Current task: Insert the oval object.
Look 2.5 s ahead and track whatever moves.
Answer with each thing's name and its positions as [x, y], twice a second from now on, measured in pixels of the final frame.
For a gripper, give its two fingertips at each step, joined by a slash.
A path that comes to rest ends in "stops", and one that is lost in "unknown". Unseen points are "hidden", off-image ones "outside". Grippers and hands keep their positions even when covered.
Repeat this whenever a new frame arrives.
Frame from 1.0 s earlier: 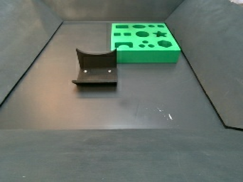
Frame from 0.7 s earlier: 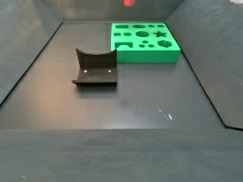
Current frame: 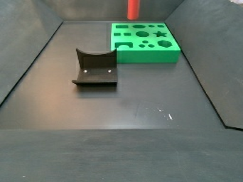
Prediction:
red oval peg: [133, 10] [134, 11] [136, 11] [140, 14] [139, 16] [137, 18]
robot gripper: outside outside outside outside [140, 4]/[140, 2] [139, 10]/[138, 8]

